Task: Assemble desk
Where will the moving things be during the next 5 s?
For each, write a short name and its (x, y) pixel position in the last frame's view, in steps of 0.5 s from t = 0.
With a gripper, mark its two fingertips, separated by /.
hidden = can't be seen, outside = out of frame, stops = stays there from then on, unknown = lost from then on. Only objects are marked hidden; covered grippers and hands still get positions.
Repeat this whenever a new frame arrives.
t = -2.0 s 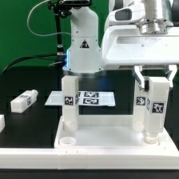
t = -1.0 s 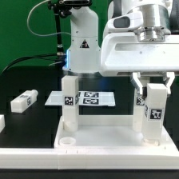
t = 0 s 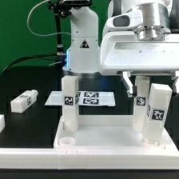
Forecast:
white desk leg: (157, 114) (157, 114) (157, 114) (157, 114) (157, 114) (157, 114) (154, 113) stops
gripper: (138, 95)/(170, 95) (137, 95)/(171, 95) (142, 89)/(176, 88) (139, 86)/(174, 85) (136, 87)/(172, 86) (137, 94)/(173, 94) (146, 94)/(165, 94) (146, 93)/(162, 95) (147, 93)/(155, 97) (149, 93)/(154, 97) (146, 93)/(174, 99)

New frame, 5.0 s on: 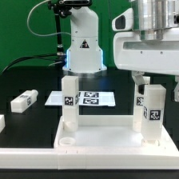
gripper: (146, 93)/(174, 99) (140, 95)/(175, 98) (138, 99)/(175, 100) (148, 99)/(163, 101) (150, 99)/(160, 102) (156, 100)/(160, 103) (148, 95)/(174, 101) (141, 96)/(174, 98) (141, 97)/(170, 97) (146, 96)/(161, 98) (157, 96)/(161, 100)

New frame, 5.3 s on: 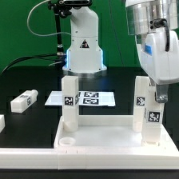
white desk leg: (154, 116) (154, 116) (154, 116) (152, 116) (149, 116) (149, 116) (151, 116) (152, 117) (152, 117) stops
gripper: (158, 96)/(161, 100) (150, 96)/(176, 101) (144, 97)/(177, 100) (135, 98)/(166, 99) (142, 98)/(157, 99) (144, 97)/(152, 101) (145, 96)/(152, 102) (139, 98)/(166, 104) (134, 100)/(170, 103) (143, 101)/(159, 103) (148, 100)/(159, 104)

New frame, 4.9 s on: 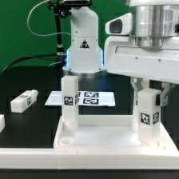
white desk leg: (150, 117) (153, 117) (151, 118) stops
gripper: (146, 100)/(159, 104) (163, 102)/(163, 105) (154, 100)/(169, 107) (145, 101)/(176, 106) (139, 103)/(169, 105) (144, 103)/(158, 105) (146, 100)/(152, 104) (154, 101)/(153, 105) (149, 100)/(167, 107) (139, 100)/(171, 105) (141, 102)/(171, 105)

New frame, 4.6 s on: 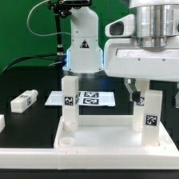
white desk leg: (152, 118) (152, 118) (150, 118) (146, 117) (141, 117) (137, 117) (133, 117) stops
white desk top: (110, 135) (110, 135) (107, 133) (102, 130) (99, 128) (98, 130) (97, 131) stops
gripper: (139, 101)/(173, 105) (146, 102)/(166, 104) (148, 101)/(159, 105) (154, 101)/(154, 105) (150, 102)/(146, 106) (149, 89)/(144, 97) (139, 78)/(133, 83) (123, 75)/(121, 78) (80, 62)/(87, 60) (75, 64)/(92, 61) (21, 74)/(46, 72)

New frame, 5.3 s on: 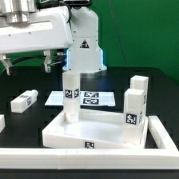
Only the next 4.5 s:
white desk leg: (24, 101) (24, 101) (24, 101) (24, 101) (24, 101) (24, 101) (24, 101) (24, 101) (25, 98) (25, 90)
gripper: (15, 75)/(42, 72) (5, 84)/(32, 83) (1, 88)/(26, 85) (1, 92)/(23, 90) (0, 95)/(23, 93) (7, 103)/(27, 104) (8, 101)/(28, 103) (10, 102)/(26, 103) (13, 102)/(22, 103) (13, 92)/(23, 93)

